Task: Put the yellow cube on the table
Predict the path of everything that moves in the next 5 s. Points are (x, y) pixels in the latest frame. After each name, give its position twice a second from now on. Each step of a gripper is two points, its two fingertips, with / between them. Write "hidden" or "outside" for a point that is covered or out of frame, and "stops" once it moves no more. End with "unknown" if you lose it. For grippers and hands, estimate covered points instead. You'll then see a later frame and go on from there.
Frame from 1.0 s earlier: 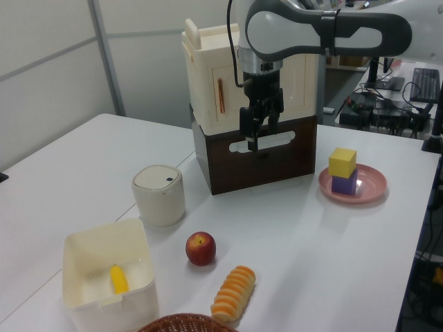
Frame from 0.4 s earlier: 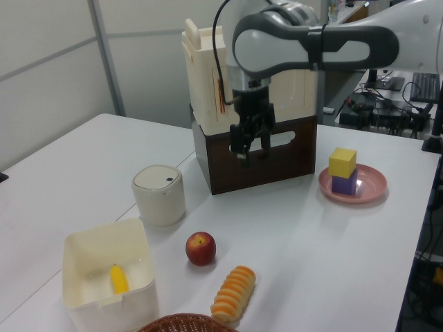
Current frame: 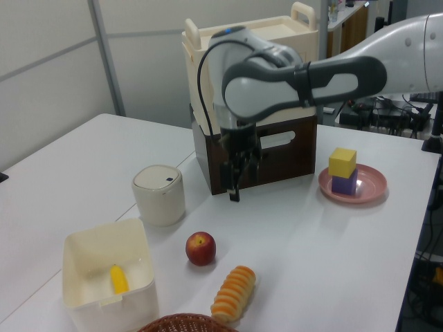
striped bread roll: (233, 293) (233, 293) (233, 293) (233, 293) (233, 288) (232, 268) (231, 259) (240, 277) stops
gripper: (253, 180)/(236, 199) (248, 217)/(233, 239) (232, 243)/(234, 266) (223, 269)/(246, 287) (226, 283)/(248, 296) (231, 264)/(244, 272) (228, 248)/(240, 258) (226, 234)/(247, 253) (250, 191)/(259, 212) (292, 157)/(291, 176) (324, 136)/(316, 153)

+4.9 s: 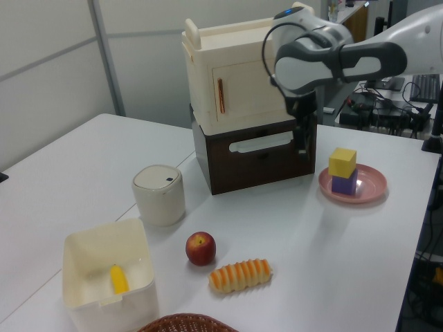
yellow cube: (343, 163) (343, 163) (343, 163) (343, 163) (343, 163) (341, 163) (331, 163) (296, 170) (264, 213) (256, 239) (261, 246)
gripper: (312, 140)/(306, 158) (345, 133)/(334, 147) (354, 135)/(339, 148) (353, 142)/(339, 155) (352, 148)/(338, 161) (348, 158)/(337, 170) (344, 156)/(337, 165) (304, 165)/(297, 174) (267, 187)/(256, 201) (263, 186)/(248, 204) (254, 174)/(237, 194)

